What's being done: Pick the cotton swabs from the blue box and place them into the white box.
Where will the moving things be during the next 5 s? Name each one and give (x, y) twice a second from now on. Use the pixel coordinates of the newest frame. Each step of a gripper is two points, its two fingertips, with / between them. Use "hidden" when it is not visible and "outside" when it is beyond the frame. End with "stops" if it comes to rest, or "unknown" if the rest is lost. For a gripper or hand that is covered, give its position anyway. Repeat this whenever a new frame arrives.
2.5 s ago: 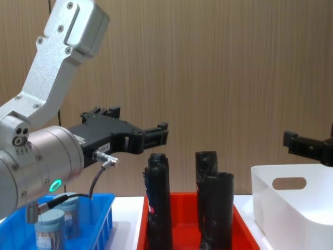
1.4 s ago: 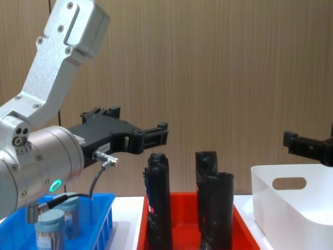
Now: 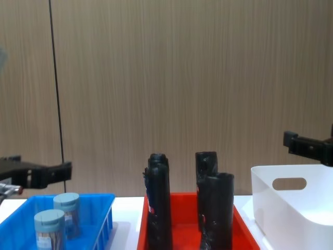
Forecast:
clear cotton swab jar with blue lid: (50, 236) (50, 236) (50, 236) (50, 236) (50, 236) (51, 236) (51, 236) (53, 231) (63, 209) (82, 174) (109, 154)
left gripper: (17, 161)/(69, 170) (12, 189)/(61, 194) (15, 205)/(60, 208) (23, 210)/(68, 212) (32, 215)/(75, 218) (39, 219)/(73, 222) (45, 221)/(69, 224) (47, 216)/(70, 219) (56, 194)/(78, 197) (74, 161)/(97, 164) (99, 140)/(122, 142)

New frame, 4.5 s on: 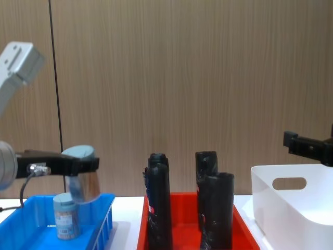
clear cotton swab jar with blue lid: (82, 174) (109, 154) (137, 150) (155, 148) (166, 149) (175, 150) stops
left gripper: (74, 161)/(97, 164) (99, 140)/(122, 142) (127, 134)/(149, 137) (145, 131)/(165, 135) (155, 131)/(174, 135) (163, 131)/(182, 135) stops
right gripper: (287, 139)/(332, 131) (287, 139)/(332, 131) (287, 139)/(332, 131) (285, 139)/(331, 131) (283, 141)/(329, 131) (276, 144)/(321, 132) (252, 155)/(292, 139) (229, 164)/(261, 145) (206, 169)/(233, 150) (188, 170)/(211, 153) (176, 173)/(199, 156)

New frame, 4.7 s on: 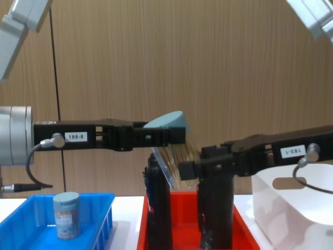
clear cotton swab jar with blue lid: (175, 149) (175, 149) (175, 149) (172, 149) (170, 149) (182, 147) (217, 140) (260, 132) (292, 138) (304, 148) hidden
right gripper: (181, 171)/(204, 154) (173, 175)/(195, 158) (165, 179)/(186, 161) (163, 176)/(179, 163) (163, 173)/(176, 163) (175, 170)/(188, 160) (209, 162)/(223, 154) (252, 152)/(267, 145) (285, 156)/(299, 149) (298, 171)/(317, 162) (300, 178)/(325, 166)

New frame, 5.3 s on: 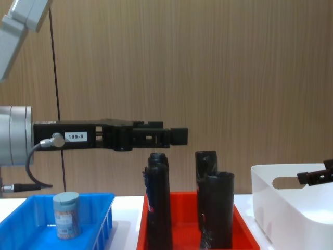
left gripper: (161, 128)/(186, 136) (159, 132)/(187, 142) (155, 136)/(188, 149) (147, 133)/(185, 149) (136, 126)/(179, 142) (124, 117)/(170, 133) (117, 112)/(166, 129) stops
right gripper: (300, 178)/(326, 165) (294, 179)/(322, 165) (283, 175)/(315, 160) (279, 164)/(317, 151) (281, 151)/(324, 140) (286, 141)/(332, 132) (286, 139)/(332, 131) (277, 145)/(322, 137) (265, 157)/(305, 151) (243, 172)/(279, 166) (221, 179)/(266, 173)

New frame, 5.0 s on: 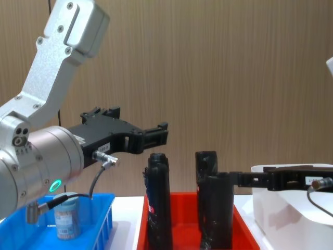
black garbage bag roll: (217, 219) (217, 219) (217, 219) (217, 219) (217, 219) (217, 213) (218, 199) (230, 162) (257, 120) (286, 112) (303, 131)
right gripper: (221, 179)/(266, 173) (220, 186)/(258, 179) (215, 189)/(247, 182) (205, 192)/(236, 184) (201, 191)/(225, 185) (200, 183)/(220, 178) (203, 166)/(222, 161) (219, 126)/(238, 122) (247, 85)/(266, 82) (276, 78)/(294, 75) (293, 95)/(312, 91)

